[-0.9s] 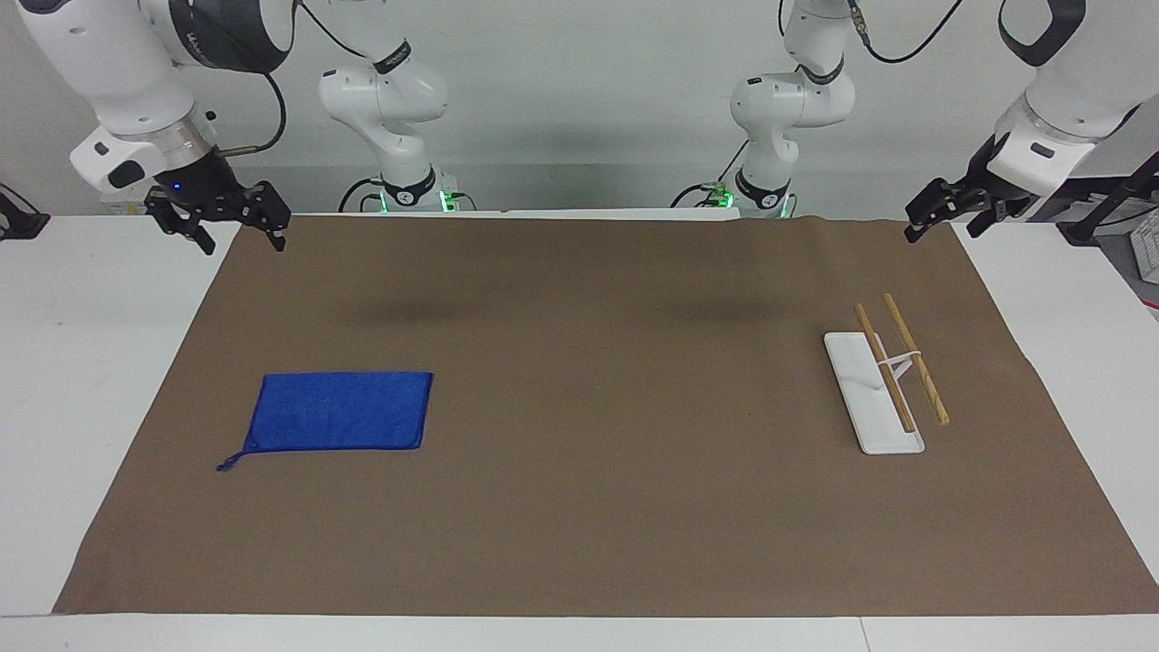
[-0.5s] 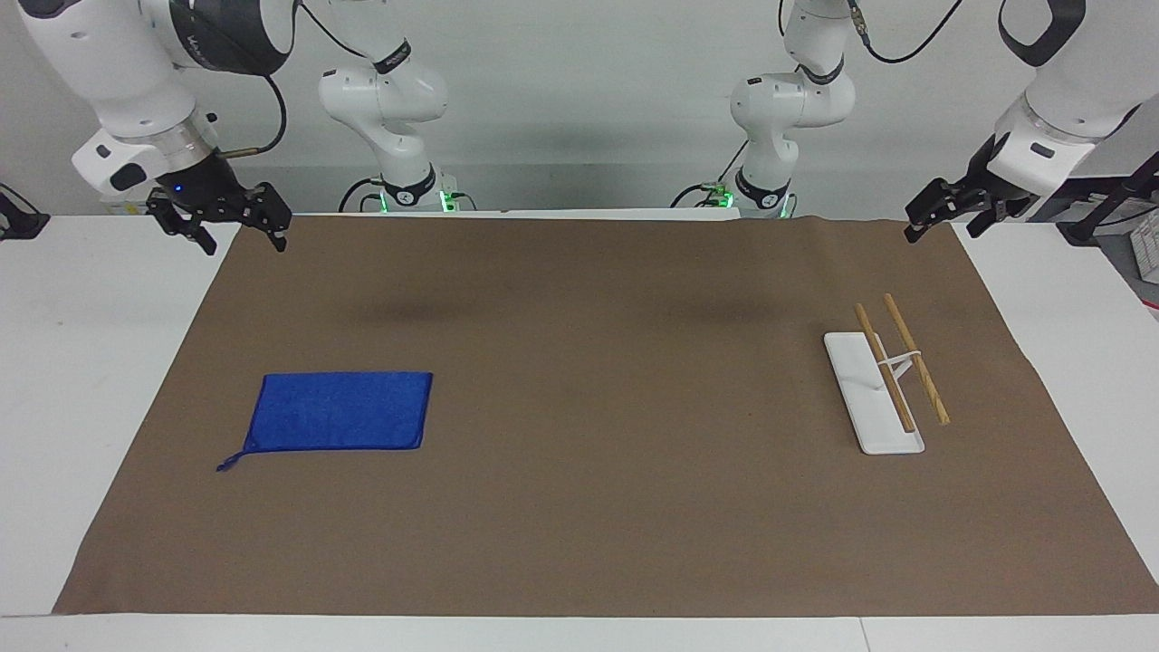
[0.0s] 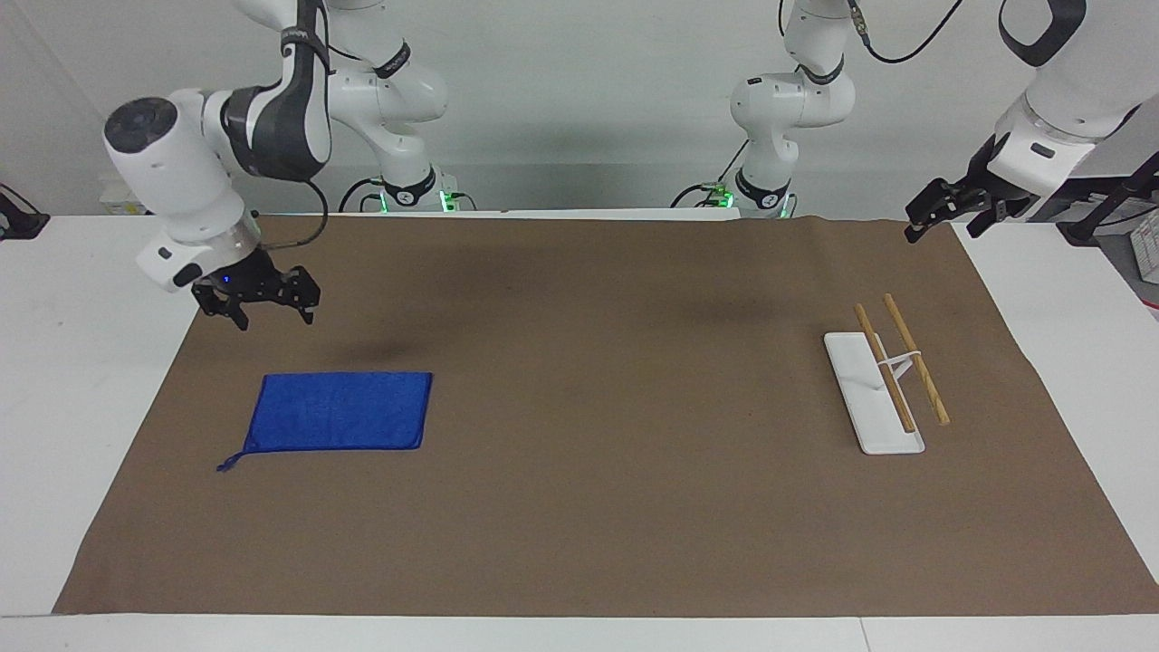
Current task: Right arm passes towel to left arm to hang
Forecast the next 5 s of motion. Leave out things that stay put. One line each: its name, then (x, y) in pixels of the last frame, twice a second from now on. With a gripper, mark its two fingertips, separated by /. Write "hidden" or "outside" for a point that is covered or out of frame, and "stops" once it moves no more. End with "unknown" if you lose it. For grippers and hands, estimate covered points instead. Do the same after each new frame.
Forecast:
blue towel: (341, 411) (341, 411) (340, 411) (340, 409) (361, 394) (441, 345) (579, 303) (674, 300) (702, 300) (700, 300) (694, 295)
robot's left gripper: (914, 237)/(972, 231) (914, 237)/(972, 231) (914, 237)/(972, 231) (914, 237)/(972, 231) (914, 237)/(972, 231) (914, 237)/(972, 231) (913, 237)/(971, 231) (902, 254)/(938, 227) (837, 314)/(824, 270) (764, 326)/(746, 282) (726, 330)/(720, 312)
robot's right gripper: (248, 325)/(308, 320) (275, 399)/(329, 390) (283, 419)/(332, 410) (301, 417)/(320, 413) (317, 399)/(320, 398) (421, 330)/(424, 331) (575, 285)/(577, 286) (685, 279)/(686, 281) stops

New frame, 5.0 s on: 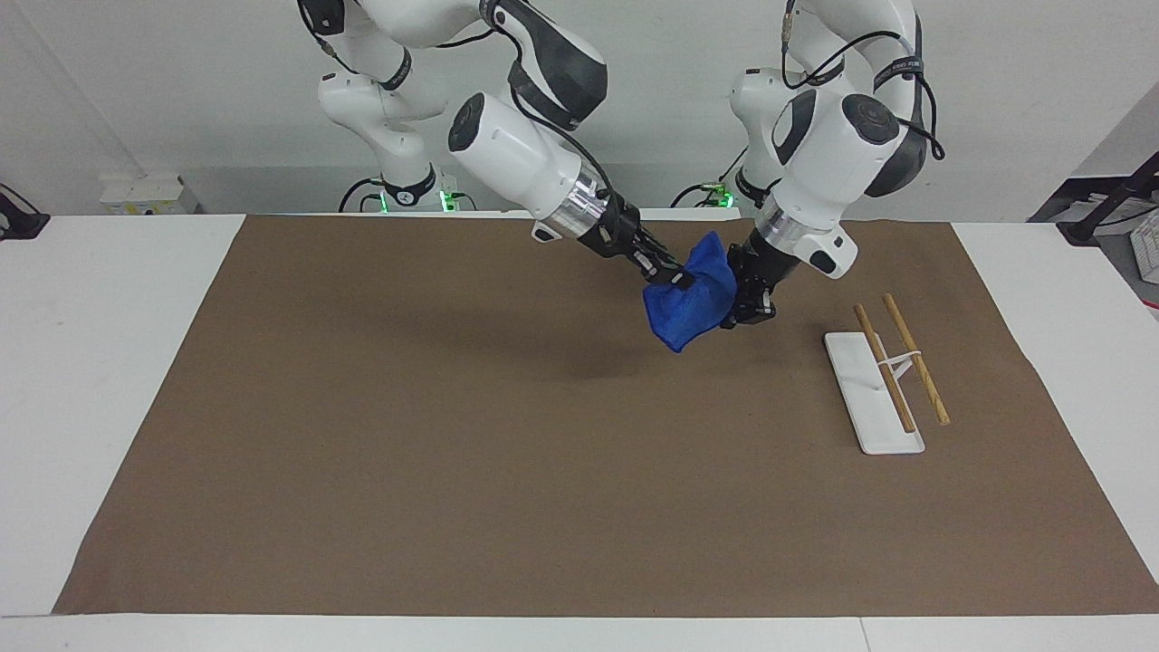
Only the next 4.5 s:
blue towel: (694, 295) (699, 299) (704, 303) (767, 356) (817, 353) (890, 364) (929, 372) (914, 375) (894, 383) (893, 384)
robot's left gripper: (726, 330)/(720, 312) (724, 323)/(724, 321) (727, 324)/(727, 322) (769, 335)/(768, 334) (871, 348)/(870, 347) (959, 360)/(959, 359) (1006, 360)/(1006, 359) (963, 353)/(963, 350) (972, 354)/(974, 323) (939, 298)/(973, 270)
robot's right gripper: (688, 282)/(689, 284) (688, 282)/(689, 284) (683, 279)/(689, 286) (575, 292)/(618, 304) (335, 311)/(392, 315) (225, 281)/(290, 278) (223, 275)/(288, 272) stops

